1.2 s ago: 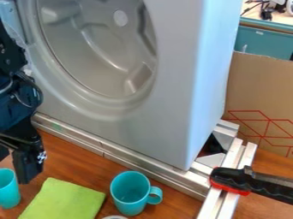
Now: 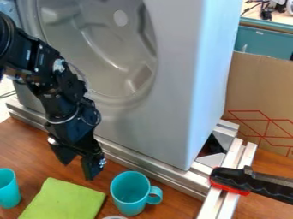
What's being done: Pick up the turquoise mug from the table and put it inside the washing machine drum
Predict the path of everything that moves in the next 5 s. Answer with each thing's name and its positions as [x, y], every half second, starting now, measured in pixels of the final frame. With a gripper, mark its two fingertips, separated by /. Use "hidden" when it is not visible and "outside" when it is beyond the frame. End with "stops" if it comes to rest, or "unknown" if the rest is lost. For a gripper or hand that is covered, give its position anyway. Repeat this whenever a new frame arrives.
turquoise mug with handle: [133, 193] [133, 193] [133, 193] [131, 194] [128, 196] [126, 197] [108, 153] [64, 76] [67, 64] [84, 65] [100, 63]
black robot gripper: [65, 164]/[89, 179] [88, 163]/[111, 178] [100, 171]/[121, 190] [101, 176]/[117, 190] [102, 181]/[113, 190] [104, 186]/[109, 190] [83, 146]/[88, 148] [38, 76]/[44, 78] [43, 69]/[50, 69] [63, 71]/[69, 71] [79, 70]/[86, 69]

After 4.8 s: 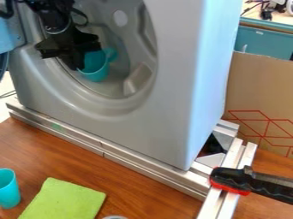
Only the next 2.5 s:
turquoise mug with handle: [95, 64] [107, 63] [114, 67] stops
black robot gripper: [75, 69]/[81, 69] [83, 71]/[92, 69] [77, 75]/[101, 70] [68, 71]/[98, 70] [53, 93]/[86, 97] [50, 149]/[82, 160]

